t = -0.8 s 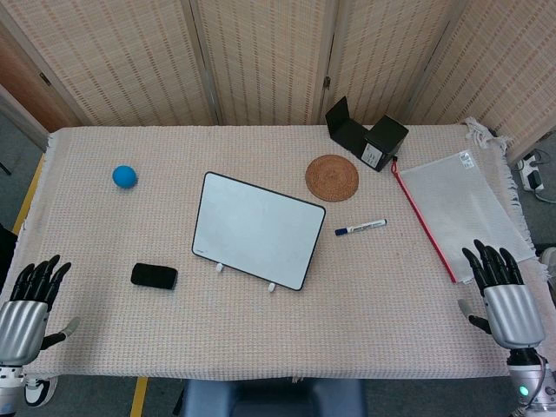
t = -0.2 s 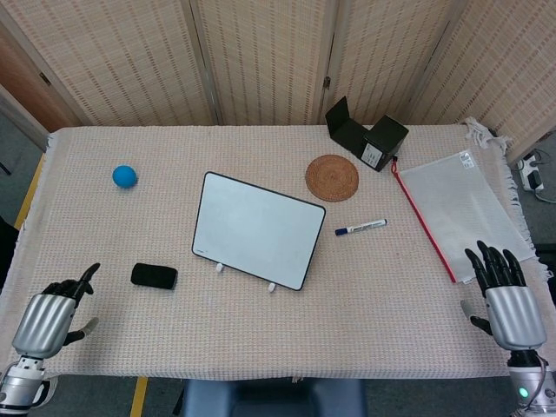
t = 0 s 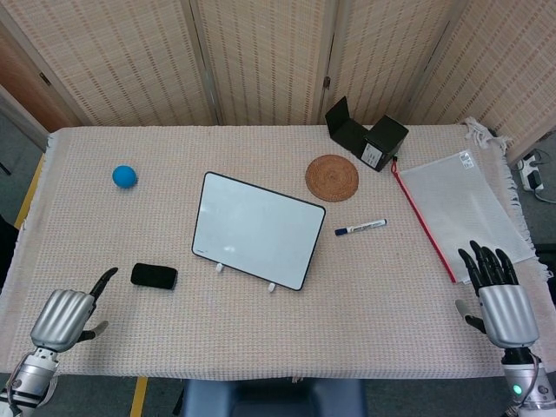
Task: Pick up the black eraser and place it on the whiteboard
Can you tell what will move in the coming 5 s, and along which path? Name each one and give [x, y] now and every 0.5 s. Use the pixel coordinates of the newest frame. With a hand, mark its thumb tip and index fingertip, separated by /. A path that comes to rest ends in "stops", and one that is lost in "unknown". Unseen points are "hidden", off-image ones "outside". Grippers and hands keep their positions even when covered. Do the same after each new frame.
black eraser: [154, 276] [154, 276] [154, 276] [154, 276] [154, 276] [153, 279] [152, 267] [184, 268] [219, 258] [245, 248] [252, 239]
left robot hand: [107, 322]/[117, 268] [130, 310]/[145, 263] [143, 293]/[160, 256] [146, 291]/[162, 258] [145, 288]/[159, 259] [145, 288]/[154, 267] [145, 277]/[152, 256] [175, 279]/[183, 255] [212, 270]/[219, 244] [238, 260]/[244, 233] [246, 252]/[251, 224]
right robot hand: [457, 301]/[460, 249] [460, 296]/[464, 244] [463, 294]/[467, 242] [464, 291]/[469, 240] [464, 291]/[469, 240] [464, 291]/[469, 240] [462, 292]/[467, 241] [453, 300]/[456, 248] [452, 308]/[454, 256] stops

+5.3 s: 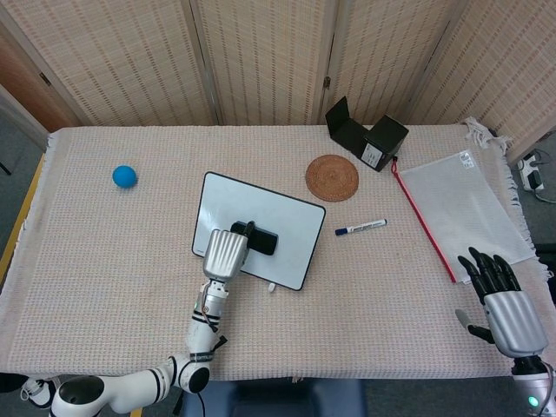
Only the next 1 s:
left robot hand: [248, 252]/[253, 223] [246, 252]/[253, 220] [211, 261]/[215, 222]

